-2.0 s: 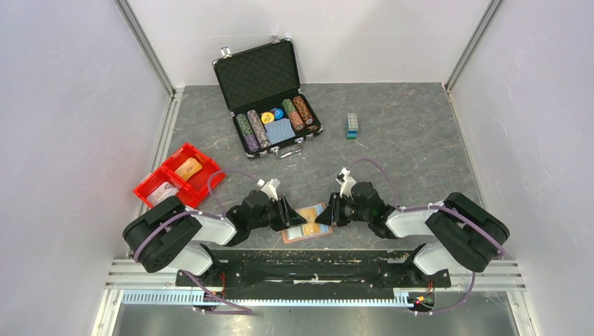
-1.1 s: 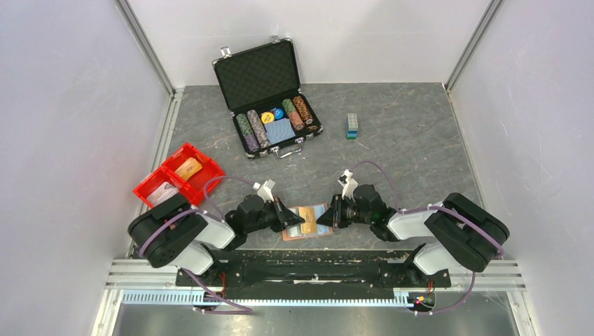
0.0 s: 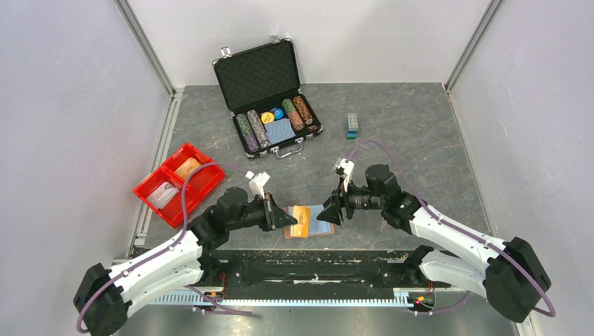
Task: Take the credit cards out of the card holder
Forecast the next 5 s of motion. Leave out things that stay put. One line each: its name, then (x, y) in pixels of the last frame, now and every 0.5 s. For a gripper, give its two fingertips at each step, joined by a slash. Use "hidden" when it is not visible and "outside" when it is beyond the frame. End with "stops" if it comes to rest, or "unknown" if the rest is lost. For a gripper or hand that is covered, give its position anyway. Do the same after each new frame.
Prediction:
orange credit card: (300, 222) (303, 228) (304, 223) (303, 209) (304, 198) (307, 191) (308, 188) (290, 174) (251, 161) (211, 165) (188, 167)
robot's left gripper: (297, 221)/(297, 221) (300, 227)/(300, 227) (301, 230)/(301, 230) (288, 206)/(298, 209) (288, 201)/(297, 204) (297, 199)/(300, 200) (299, 198)/(299, 198) (290, 188)/(290, 188) (236, 162)/(236, 162) (194, 163)/(194, 163) (186, 167)/(186, 167)
robot's right gripper: (317, 217)/(323, 205) (314, 226)/(315, 216) (313, 221)/(313, 221) (312, 206)/(312, 206) (316, 190)/(316, 190) (321, 185)/(321, 185) (323, 187)/(323, 187) (324, 190)/(328, 190) (328, 198)/(338, 195) stops

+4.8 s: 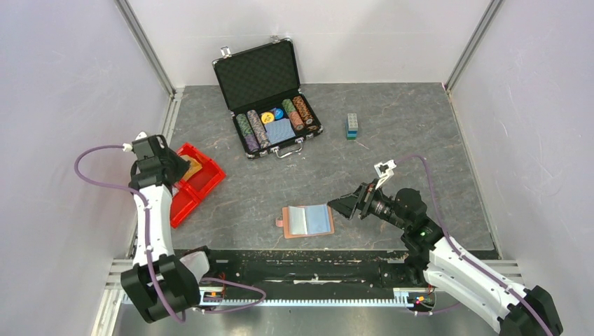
robot's left gripper: (188, 165)/(188, 165) (185, 165)/(185, 165) (185, 161)/(185, 161) (185, 161)/(185, 161) (183, 162)/(183, 162) (177, 161)/(178, 159) (182, 158)/(184, 156) (198, 171)/(198, 171) (203, 177)/(203, 177) (197, 173)/(197, 173) (200, 168)/(200, 168)
robot's right gripper: (328, 202)/(340, 197) (328, 202)/(340, 197) (328, 200)/(340, 194) (329, 198)/(342, 192) (329, 198)/(343, 192) (330, 198)/(344, 192) (329, 198)/(344, 193) (328, 197)/(343, 191) (328, 195)/(343, 190) stops

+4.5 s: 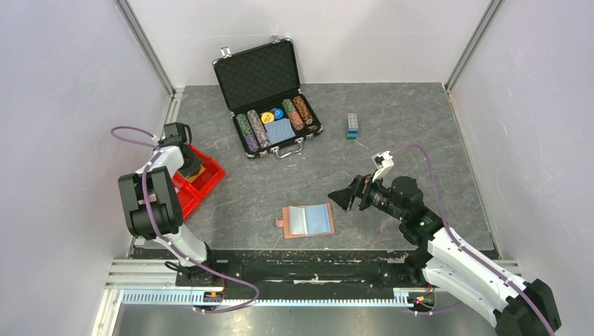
robot's left gripper: (197, 172)/(197, 172) (201, 169)/(201, 169) (202, 174)/(202, 174) (199, 173)/(199, 173) (195, 170)/(195, 170) (193, 167)/(193, 167) (190, 165)/(190, 165) (189, 161)/(189, 161) (197, 170)/(197, 170) stops

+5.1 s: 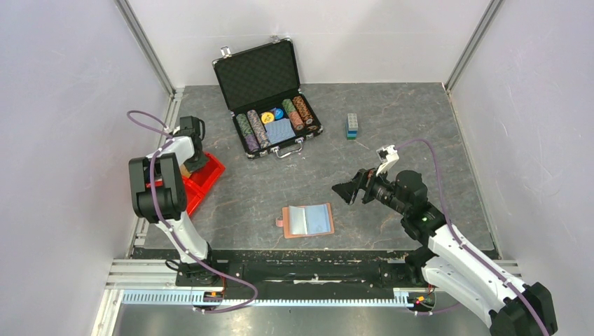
robot's left gripper: (197, 171)/(197, 171) (193, 171)/(193, 171) (196, 160)/(196, 160) (236, 155)/(243, 152) (285, 208)/(288, 208) (295, 219)/(295, 219) (291, 222)/(291, 222) (292, 222)/(292, 222) (293, 222)/(293, 222) (285, 218)/(288, 217) (281, 209)/(285, 208)
robot's right gripper: (333, 186)/(350, 180) (334, 185)/(352, 179) (336, 186)/(353, 180) (339, 201)/(358, 198) (338, 218)/(350, 216) (335, 221)/(341, 220) (325, 221)/(331, 219) (320, 227)/(325, 225) (311, 221)/(314, 220) (300, 224)/(306, 221) (299, 221)/(308, 217)

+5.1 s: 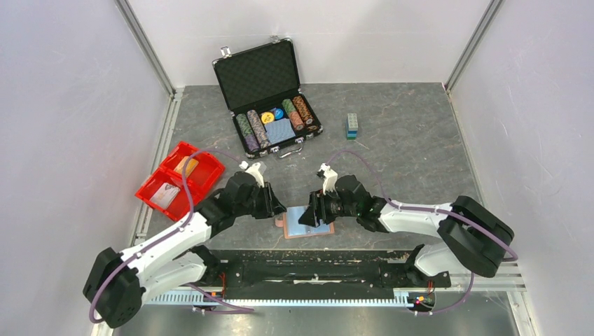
robot's left gripper: (282, 210)/(285, 209) (275, 209)/(280, 208) (252, 197)/(260, 195) (248, 200)/(256, 198) (252, 203)/(260, 201) (271, 215)/(277, 214) (280, 215)/(285, 214) (269, 210)/(275, 208) (258, 209)/(266, 207) stops
robot's right gripper: (299, 221)/(309, 216) (301, 217)/(314, 212) (286, 217)/(306, 209) (290, 220)/(306, 212) (294, 217)/(303, 213) (304, 219)/(308, 218) (312, 210)/(322, 208) (306, 212)/(317, 209) (295, 225)/(307, 219) (299, 225)/(310, 219) (298, 226)/(312, 218)

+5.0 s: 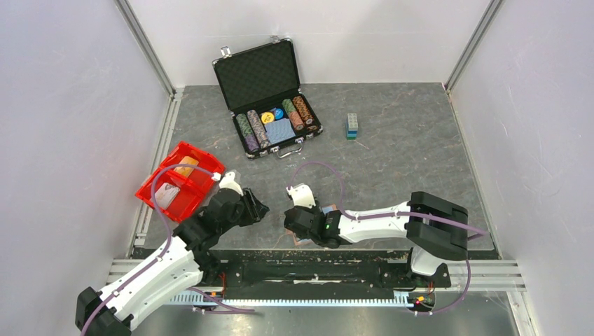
brown card holder with blue sleeves: (316, 225) (316, 225) (321, 224) (333, 221) (346, 218) (356, 216) (354, 219) (346, 221) (344, 221) stops
robot's left gripper: (259, 210)/(267, 208) (260, 211)/(269, 209) (268, 214)/(277, 212) (286, 215)/(293, 215) (315, 218)/(326, 219) (324, 215)/(336, 216) (326, 216)/(326, 216) (317, 220)/(317, 220) stops
robot's right gripper: (298, 226)/(312, 218) (303, 223)/(306, 221) (316, 216)/(316, 216) (337, 214)/(341, 214) (352, 211)/(352, 211) (349, 211)/(349, 211) (351, 212)/(351, 212) (359, 206)/(368, 205) (334, 214)/(348, 210) (324, 228)/(337, 222) (329, 224)/(340, 220)

